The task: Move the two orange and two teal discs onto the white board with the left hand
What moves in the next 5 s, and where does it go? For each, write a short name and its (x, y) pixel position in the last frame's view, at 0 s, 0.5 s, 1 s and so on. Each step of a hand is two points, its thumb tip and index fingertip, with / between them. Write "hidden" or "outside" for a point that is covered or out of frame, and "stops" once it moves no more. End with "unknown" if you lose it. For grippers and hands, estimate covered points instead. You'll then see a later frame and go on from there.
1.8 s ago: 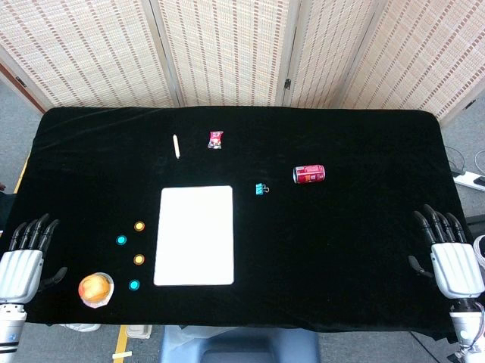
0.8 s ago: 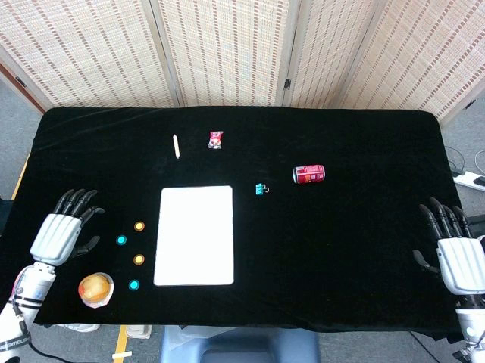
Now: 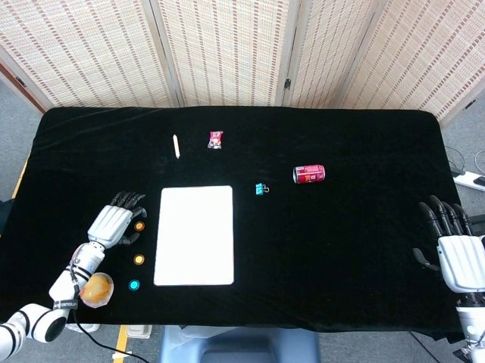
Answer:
orange disc: (139, 226) (139, 226) (139, 226) (139, 225) (156, 215) (169, 215) (177, 215) stops
left robot hand: (138, 234)/(145, 216) (141, 236)/(147, 219) (141, 234)/(145, 220) (141, 232)/(145, 219) (156, 222)/(161, 209) (166, 224)/(176, 203) (163, 235)/(174, 214) (146, 257)/(156, 242) (141, 268)/(150, 253) (138, 267)/(145, 253) (140, 261)/(146, 249)

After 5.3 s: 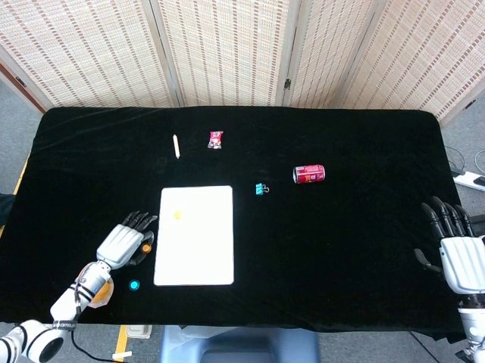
orange disc: (146, 248) (171, 225) (188, 216) (192, 215) stops
teal disc: hidden hidden (121, 240) (121, 240) (121, 240) hidden (121, 240) (121, 240) (121, 240) (127, 239) (149, 240)
left robot hand: (144, 255)/(150, 243) (169, 232)/(176, 220) (186, 222)/(193, 210) (190, 222)/(199, 206) (173, 226)/(184, 206) (130, 233)/(136, 217) (124, 243)/(130, 227) (121, 247)/(126, 232) (120, 247)/(124, 234) (125, 246)/(129, 233) (147, 247)/(152, 234)

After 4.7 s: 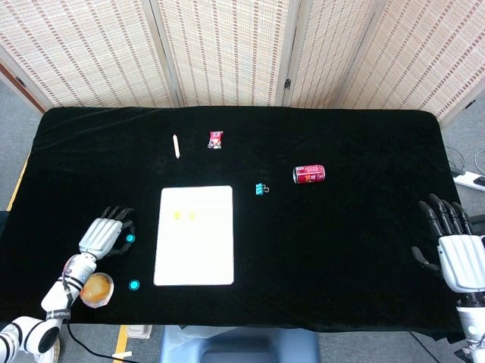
teal disc: (130, 238) (161, 241) (170, 240) (171, 240) (171, 240) (171, 240) (171, 240) (171, 240) (171, 240) (171, 240) hidden
teal disc: (134, 285) (134, 285) (134, 285) (134, 285) (134, 285) (134, 285) (134, 285) (134, 285) (141, 274) (166, 252) (186, 241)
left robot hand: (129, 245)/(133, 232) (159, 248)/(165, 235) (165, 249)/(177, 226) (157, 257)/(169, 235) (144, 275)/(155, 258) (133, 289)/(143, 275) (131, 292)/(140, 277) (132, 291)/(139, 278) (139, 280)/(146, 268) (164, 259)/(171, 247) (184, 248)/(191, 236)

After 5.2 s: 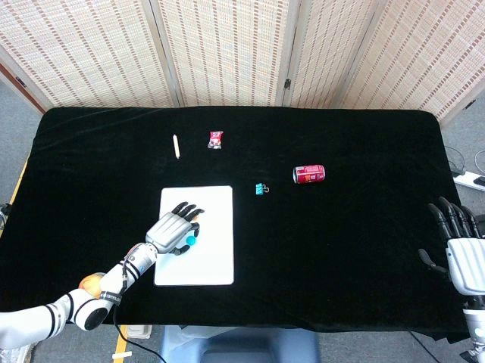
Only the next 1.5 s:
left robot hand: (189, 247)/(196, 235) (189, 247)/(196, 236) (181, 237)/(195, 210) (109, 228)/(111, 195)

